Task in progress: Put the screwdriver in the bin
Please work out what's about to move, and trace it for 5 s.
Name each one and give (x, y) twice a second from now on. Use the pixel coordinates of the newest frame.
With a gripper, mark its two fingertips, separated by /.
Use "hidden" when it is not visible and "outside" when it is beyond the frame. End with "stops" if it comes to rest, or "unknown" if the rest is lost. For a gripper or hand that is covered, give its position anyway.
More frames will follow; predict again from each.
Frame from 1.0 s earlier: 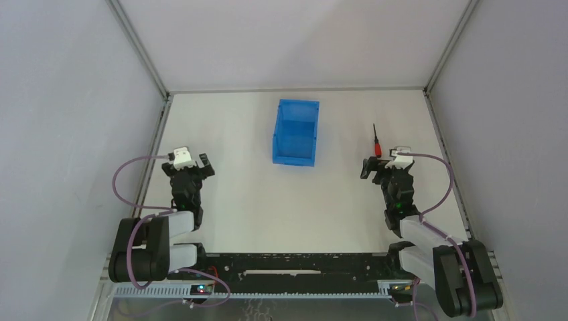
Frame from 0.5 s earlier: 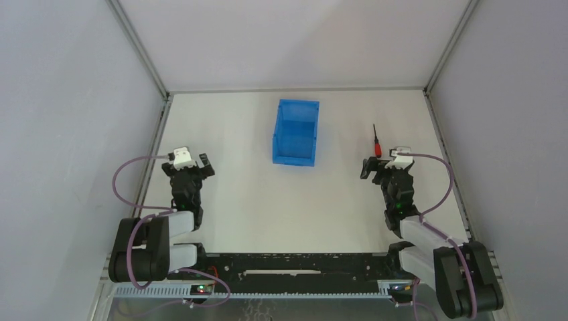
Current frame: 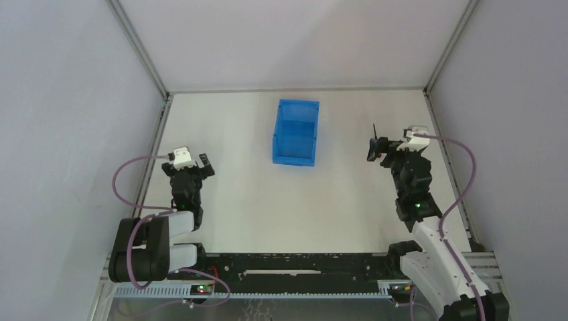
red-handled screwdriver: (376, 142) (376, 142) (376, 142) (376, 142) (376, 142) (376, 142) (374, 141) (373, 141) (378, 127) (400, 96) (390, 92)
right gripper: (370, 160)/(405, 163) (384, 154)/(425, 159) (391, 154)/(435, 159) (378, 142)/(419, 146) (368, 137)/(399, 139) (360, 149)/(389, 150) (367, 148)/(380, 149) (369, 149)/(376, 149) (375, 138)/(382, 138) (393, 121)/(402, 122) (385, 121)/(394, 121)

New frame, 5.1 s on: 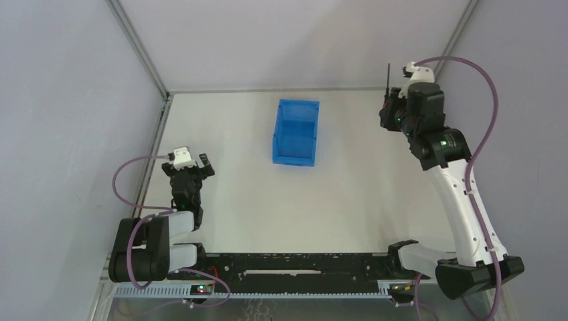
red-handled screwdriver: (387, 92) (335, 90) (301, 85) hidden hidden hidden (296, 141) stops
right gripper: (382, 121)/(390, 121) (332, 116)/(341, 115) (297, 116)/(306, 115) (291, 131)/(299, 130) (290, 146)/(298, 145) (290, 149)/(301, 147) (284, 144)/(308, 142) (281, 123)/(315, 121) (281, 109)/(322, 106) (301, 109)/(344, 108) (361, 108)/(403, 112)

